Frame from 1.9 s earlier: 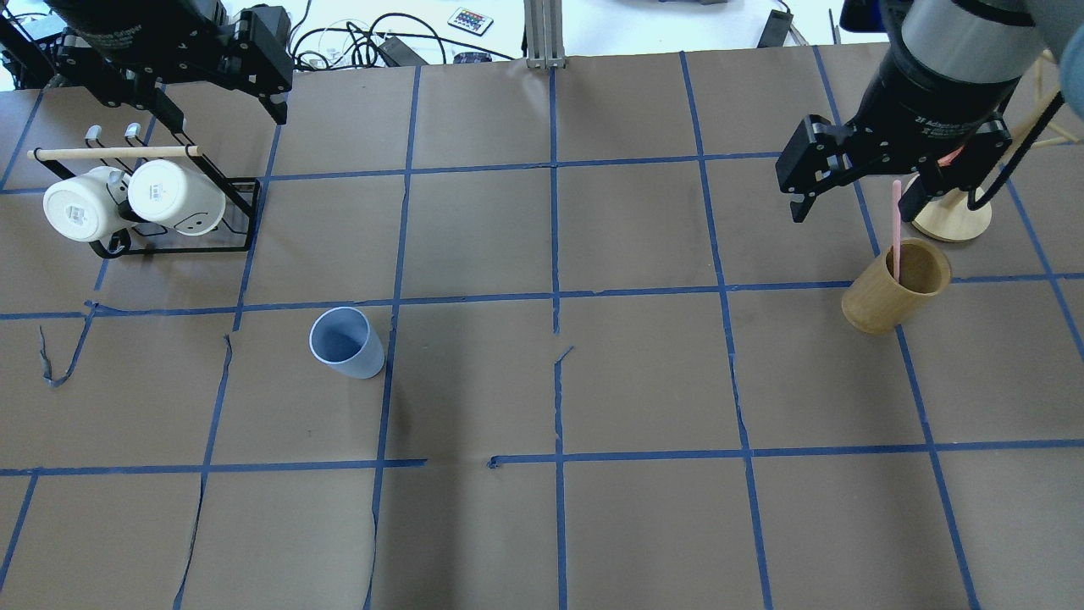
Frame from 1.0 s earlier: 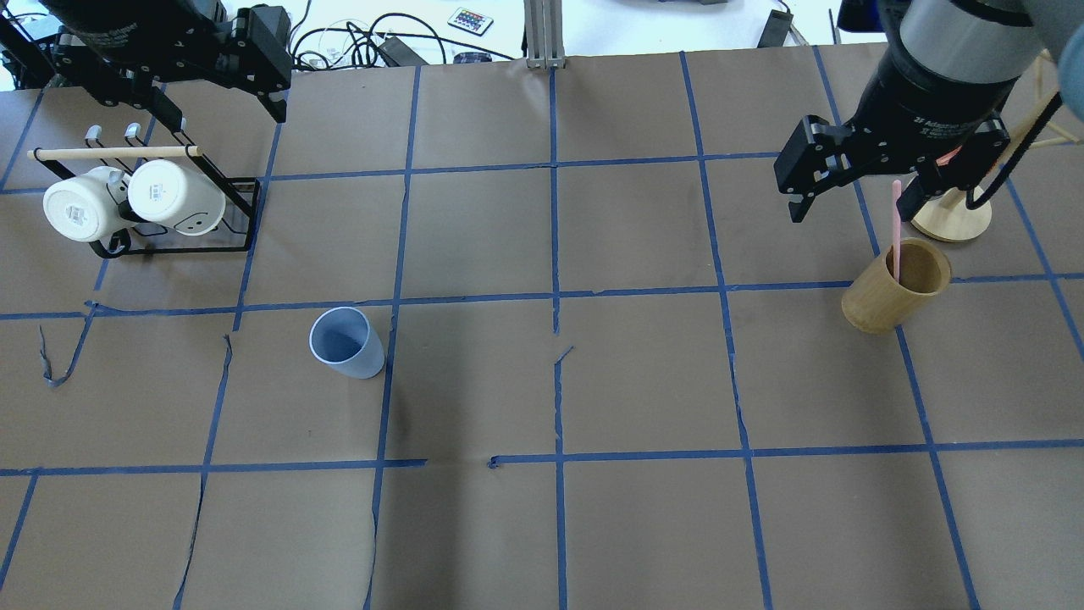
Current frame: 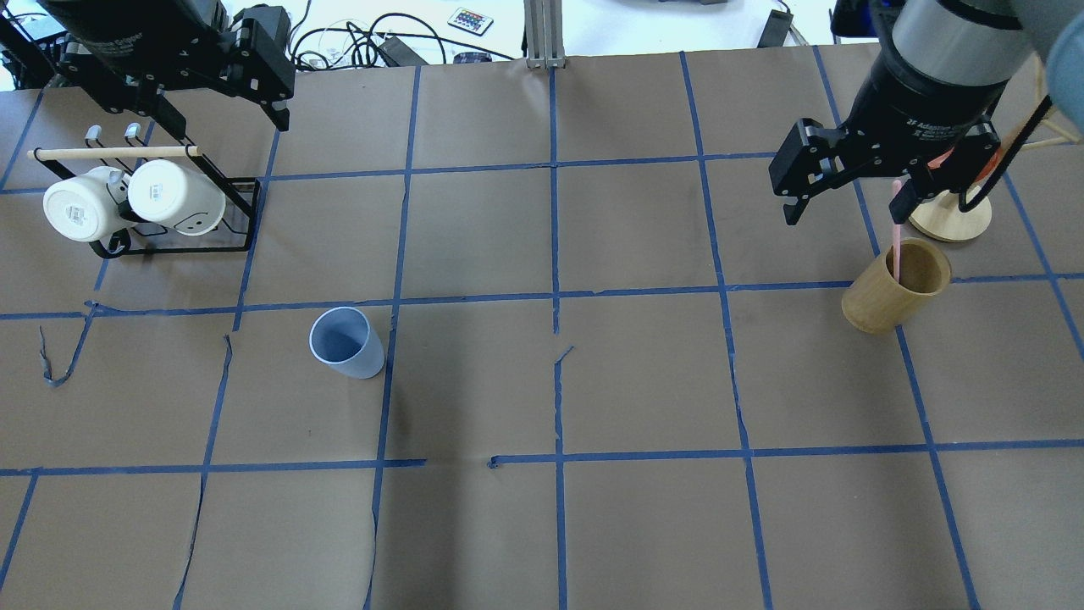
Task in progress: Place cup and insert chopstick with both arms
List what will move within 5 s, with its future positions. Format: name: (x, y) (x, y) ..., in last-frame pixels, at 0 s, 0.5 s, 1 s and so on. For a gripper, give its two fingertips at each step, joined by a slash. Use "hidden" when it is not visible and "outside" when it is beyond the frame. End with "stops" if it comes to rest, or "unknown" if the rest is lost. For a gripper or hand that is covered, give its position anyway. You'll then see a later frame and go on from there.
light blue cup: (347, 342) (347, 342) (347, 342) (347, 342) (347, 342) (347, 342) (352, 341) (377, 295) (481, 275) (530, 249) (542, 241)
pink chopstick: (896, 247) (896, 247) (896, 247) (896, 247) (896, 247) (896, 247) (899, 247) (910, 243) (920, 222) (949, 177) (916, 144)
robot's left gripper: (187, 132)/(282, 123) (192, 144)/(286, 136) (224, 236)/(302, 236) (270, 308)/(338, 308) (285, 336)/(343, 336) (306, 349)/(338, 348) (322, 345)/(326, 344) (345, 301)/(349, 301) (453, 283)/(457, 282) (505, 255)/(508, 254) (520, 244)/(523, 243)
robot's right gripper: (792, 216)/(889, 216) (794, 208)/(892, 208) (794, 209)/(888, 205) (869, 186)/(950, 165) (872, 206)/(937, 173) (874, 211)/(918, 188) (891, 199)/(904, 192) (900, 185)/(906, 182) (911, 159)/(917, 155) (942, 100)/(949, 97) (938, 58)/(945, 55)

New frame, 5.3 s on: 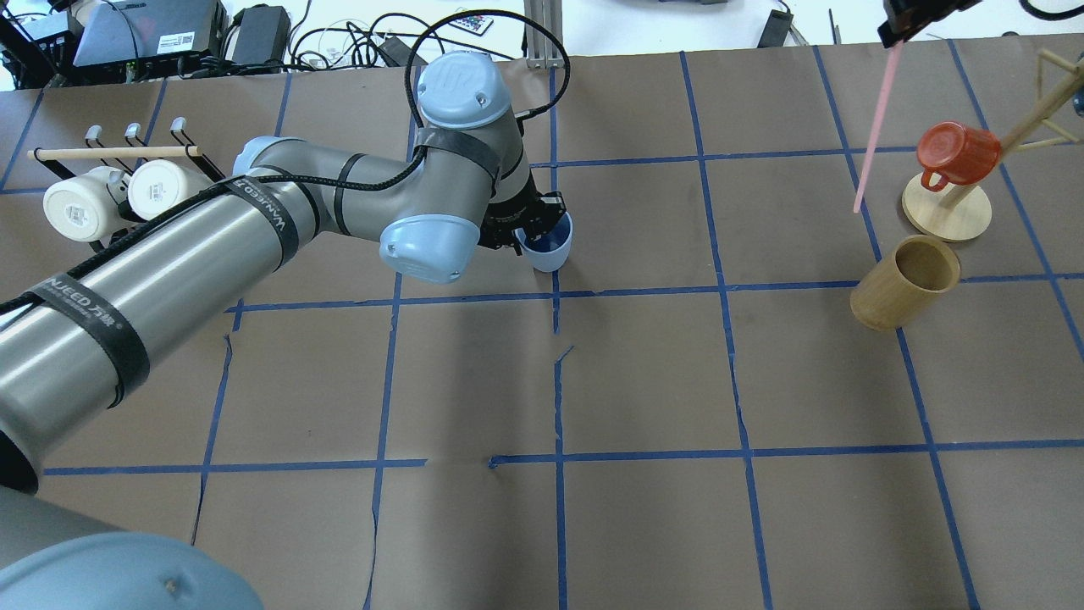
pink chopstick: (877, 125) (784, 114) (690, 103) (609, 108) (556, 129) (545, 151) (537, 178) (528, 192) stops
robot's left gripper: (521, 247)/(528, 245) (503, 237)/(541, 226) (398, 197)/(448, 189) (278, 170)/(341, 166) (259, 166)/(326, 162) stops
robot's right gripper: (885, 36)/(892, 33) (789, 27)/(797, 26) (693, 20)/(701, 19) (604, 32)/(611, 31) (550, 63)/(557, 62) (538, 80)/(544, 78) (534, 100)/(550, 97) (529, 81)/(600, 72) (621, 105)/(706, 101) (737, 155)/(826, 156) (780, 184)/(872, 186)

